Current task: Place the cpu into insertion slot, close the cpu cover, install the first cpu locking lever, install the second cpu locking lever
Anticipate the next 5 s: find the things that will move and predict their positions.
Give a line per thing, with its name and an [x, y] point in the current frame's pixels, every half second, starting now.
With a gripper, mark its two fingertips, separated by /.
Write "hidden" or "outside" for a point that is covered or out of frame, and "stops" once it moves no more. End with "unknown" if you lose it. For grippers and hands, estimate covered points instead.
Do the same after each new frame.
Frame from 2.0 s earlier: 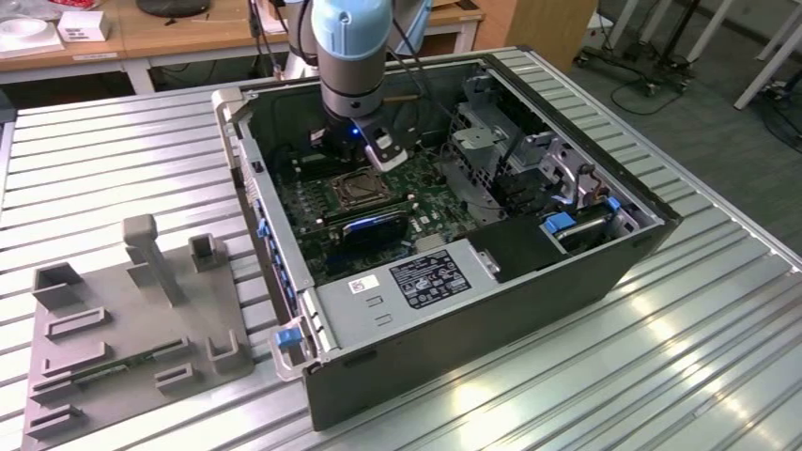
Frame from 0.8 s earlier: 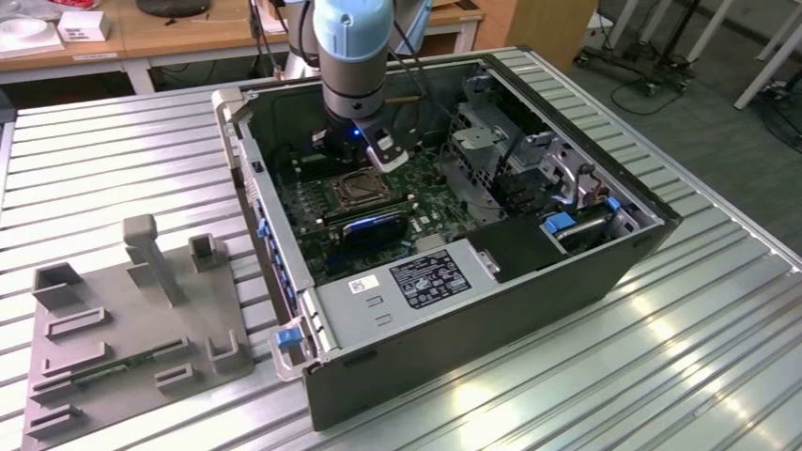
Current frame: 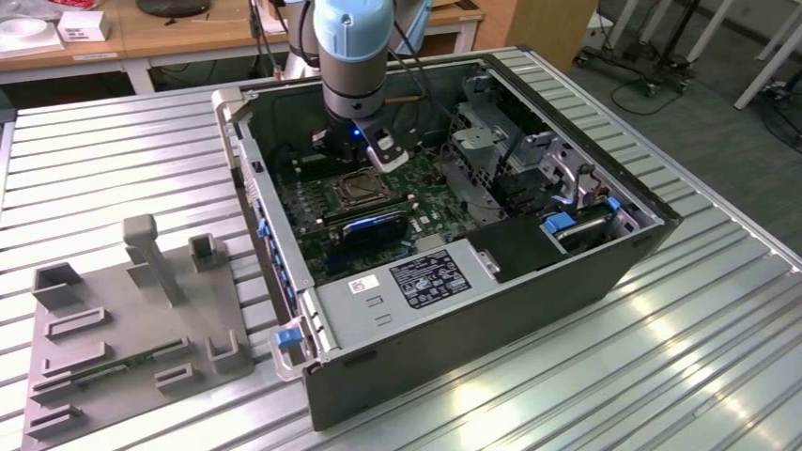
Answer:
gripper: [356, 168]/[355, 168] [356, 169]/[355, 169] [356, 168]/[355, 168] [356, 165]/[355, 165] [356, 162]/[356, 162] [356, 161]/[356, 161] [356, 160]/[356, 160] [356, 156]/[356, 156] stops

